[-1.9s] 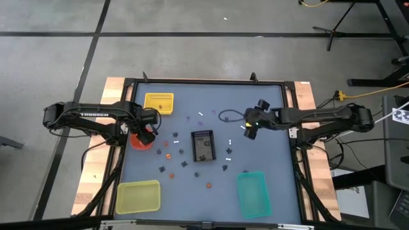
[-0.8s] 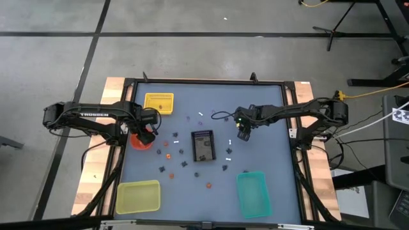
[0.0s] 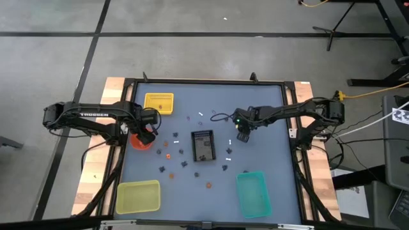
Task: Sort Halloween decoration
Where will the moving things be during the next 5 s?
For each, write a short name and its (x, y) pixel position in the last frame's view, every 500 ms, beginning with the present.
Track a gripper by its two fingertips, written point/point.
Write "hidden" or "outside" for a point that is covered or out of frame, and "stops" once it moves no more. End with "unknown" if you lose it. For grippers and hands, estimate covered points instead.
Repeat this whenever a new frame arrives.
robot's left gripper: (140, 133)/(143, 137) (140, 133)/(143, 137) (140, 133)/(143, 137) (140, 133)/(143, 137) (140, 133)/(143, 137) (140, 133)/(143, 137) (140, 133)/(143, 137) (140, 133)/(143, 137) (140, 133)/(143, 137) (140, 133)/(143, 137) (150, 135)/(153, 138)
robot's right gripper: (242, 129)/(244, 124) (242, 127)/(243, 126) (242, 126)/(242, 126) (241, 127)/(242, 126) (235, 135)/(235, 135) (233, 156)/(233, 156) (243, 176)/(243, 176) (249, 185)/(249, 184) (250, 188)/(249, 182) stops

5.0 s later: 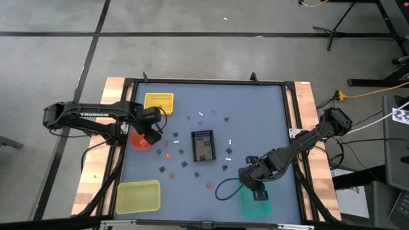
robot's left gripper: (150, 135)/(153, 138) (180, 123)/(182, 126) (194, 117)/(196, 121) (191, 115)/(193, 120) (189, 112)/(191, 117) (186, 115)/(188, 119) stops

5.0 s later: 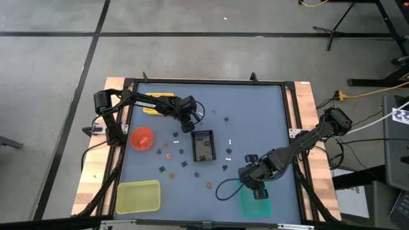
robot's left gripper: (188, 117)/(189, 118) (189, 114)/(189, 115) (189, 115)/(190, 117) (189, 113)/(190, 116) (189, 113)/(190, 116) (189, 113)/(190, 116) (189, 114)/(190, 117) (189, 115)/(190, 115) (190, 115)/(190, 115) (189, 113)/(189, 113) (185, 108)/(185, 108)

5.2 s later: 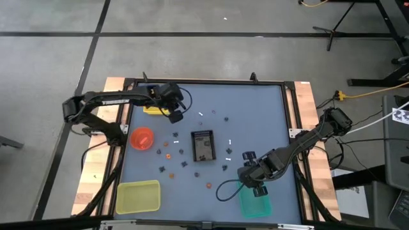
robot's left gripper: (178, 105)/(178, 105) (163, 102)/(163, 102) (161, 101)/(161, 101) stops
robot's right gripper: (246, 181)/(245, 173) (245, 178)/(243, 170) (245, 178)/(243, 170) (245, 178)/(243, 170) (239, 156)/(237, 148) (235, 142)/(232, 136) (233, 141)/(228, 137) (233, 143)/(228, 138) (233, 143)/(228, 139) (233, 145)/(228, 141) (231, 144)/(230, 143)

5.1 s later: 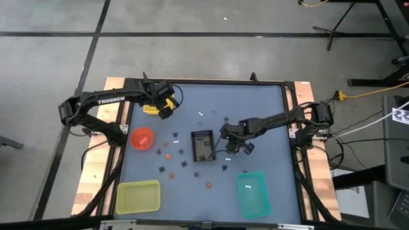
robot's left gripper: (162, 99)/(164, 102) (162, 99)/(164, 102) (162, 99)/(164, 102) (162, 99)/(164, 102) (162, 99)/(164, 102) (162, 99)/(164, 102) (162, 99)/(164, 102) (165, 98)/(167, 101) (174, 108)/(176, 111) (179, 125)/(179, 129) (179, 126)/(179, 131)
robot's right gripper: (231, 144)/(230, 143) (232, 143)/(231, 142) (232, 146)/(231, 145) (238, 164)/(237, 163) (250, 185)/(249, 184) (250, 186)/(249, 184) (249, 186)/(246, 179) (249, 186)/(246, 179) (249, 186)/(246, 178) (251, 182)/(248, 174) (247, 170)/(245, 162)

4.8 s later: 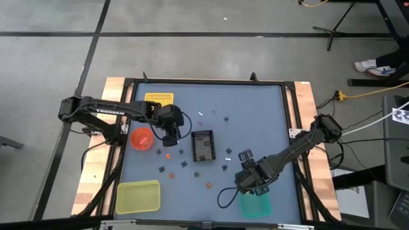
robot's right gripper: (248, 175)/(245, 167) (244, 161)/(243, 153) (251, 148)/(249, 140) (250, 143)/(249, 136) (245, 143)/(244, 136) stops

